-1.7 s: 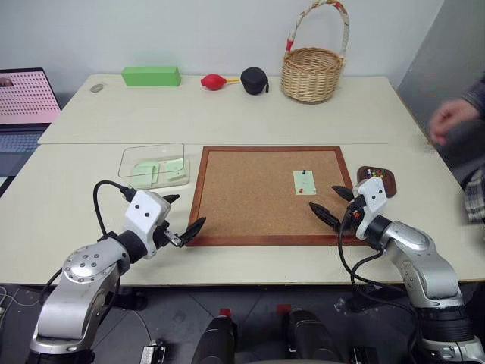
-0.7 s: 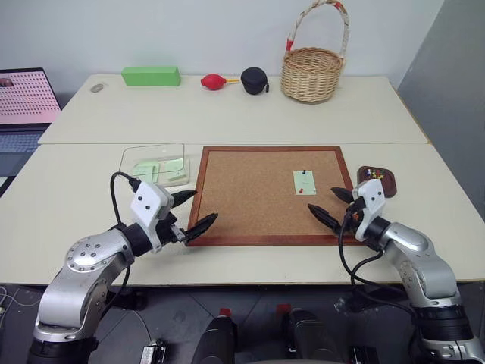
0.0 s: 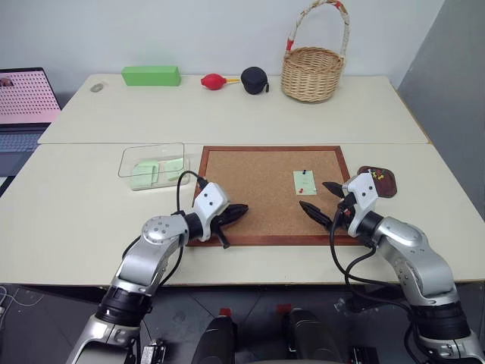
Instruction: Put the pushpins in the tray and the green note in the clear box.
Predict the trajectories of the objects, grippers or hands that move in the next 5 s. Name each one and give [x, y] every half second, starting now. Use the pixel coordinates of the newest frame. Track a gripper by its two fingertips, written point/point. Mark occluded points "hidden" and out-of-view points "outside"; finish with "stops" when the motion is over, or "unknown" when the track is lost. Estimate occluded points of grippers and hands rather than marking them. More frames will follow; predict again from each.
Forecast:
blue pushpin: [304, 172] [304, 172] [304, 172] [304, 172] [304, 172] [316, 163] [333, 158] hidden hidden [368, 180] hidden
left gripper: [248, 206]/[249, 209] [257, 208]/[258, 211] [265, 209]/[265, 212] [265, 210]/[265, 212] [265, 210]/[265, 212] [265, 211]/[265, 213] stops
right gripper: [299, 201]/[322, 183] [296, 189]/[318, 171] [293, 177]/[313, 161] [297, 175]/[309, 164] [301, 173]/[305, 168] [315, 163]/[316, 160] [349, 166]/[351, 163] [374, 178]/[376, 175] [372, 181]/[378, 173] [357, 185]/[373, 169] [327, 185]/[346, 171]

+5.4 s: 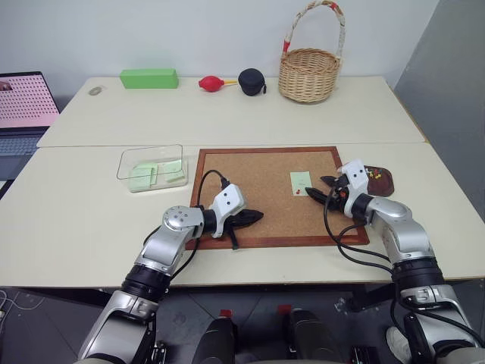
white pushpin: hidden [309, 191] [310, 190] hidden hidden [369, 179] hidden [368, 179] stops
left gripper: [263, 214]/[263, 216] [263, 214]/[263, 216] [262, 215]/[262, 217] [262, 215]/[262, 217] [263, 215]/[263, 217] [264, 215]/[264, 217] [264, 214]/[264, 217] [264, 214]/[264, 216] [264, 214]/[264, 216] [264, 213]/[264, 216] [260, 196]/[262, 203]
right gripper: [305, 189]/[320, 177] [307, 191]/[311, 187] [308, 191]/[310, 188] [324, 177]/[326, 174] [366, 176]/[369, 172] [362, 179]/[374, 170] [340, 173]/[361, 160] [295, 190]/[312, 177] [293, 191]/[303, 183] [293, 187]/[296, 184] [291, 182]/[292, 180]

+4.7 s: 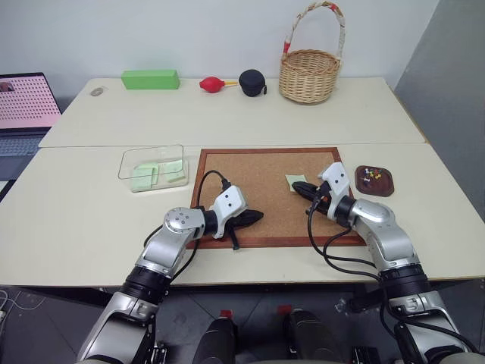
green note: [298, 184] [296, 182] [293, 180] [286, 183] [282, 184] [279, 186] [277, 193] [272, 191] [270, 189] [270, 188] [232, 172]
left gripper: [264, 213]/[264, 215] [257, 185]/[261, 195] [258, 167]/[268, 190] [276, 168]/[283, 193] [277, 179]/[281, 193] [283, 189]/[283, 191] [281, 198]/[281, 200] [277, 196]/[277, 198] [276, 194]/[276, 197] [275, 193]/[275, 195] [238, 177]/[238, 179]
right gripper: [292, 185]/[293, 183] [290, 181]/[292, 178] [286, 177]/[288, 174] [278, 180]/[279, 177] [274, 180]/[274, 177] [270, 180]/[271, 177] [279, 171]/[280, 168] [342, 176]/[344, 173] [367, 178]/[370, 174] [371, 180]/[377, 174] [328, 170]/[344, 151]

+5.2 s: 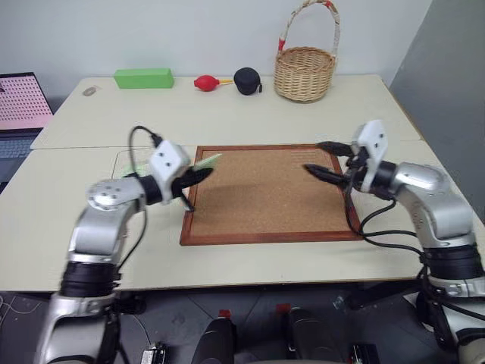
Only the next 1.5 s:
green note: [207, 162] [138, 152] [145, 162] [149, 171]
left gripper: [213, 168]/[213, 171] [145, 155]/[145, 157] [152, 157]/[156, 158] [148, 139]/[167, 155]
right gripper: [303, 166]/[316, 145] [239, 184]/[249, 160] [229, 183]/[240, 159] [232, 179]/[244, 156]

